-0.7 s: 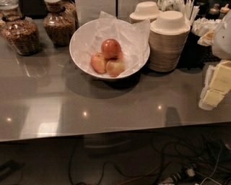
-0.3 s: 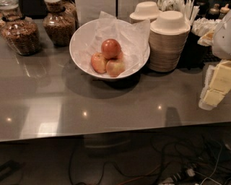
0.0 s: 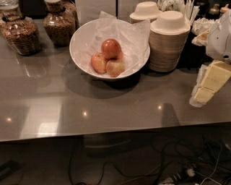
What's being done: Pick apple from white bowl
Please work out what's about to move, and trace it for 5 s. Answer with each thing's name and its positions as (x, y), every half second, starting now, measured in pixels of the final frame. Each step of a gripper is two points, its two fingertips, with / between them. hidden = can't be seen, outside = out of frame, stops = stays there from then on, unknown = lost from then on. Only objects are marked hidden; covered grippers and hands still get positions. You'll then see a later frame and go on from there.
robot gripper with yellow fingers: (195, 104)/(193, 42) (166, 90)/(172, 32) (140, 75)/(150, 21) (118, 62)/(128, 10) (110, 57)/(120, 5) (108, 57)/(120, 6) (105, 58)/(119, 10) (102, 61)/(117, 22) (101, 64)/(117, 29) (101, 64)/(117, 34) (102, 59)/(114, 39)

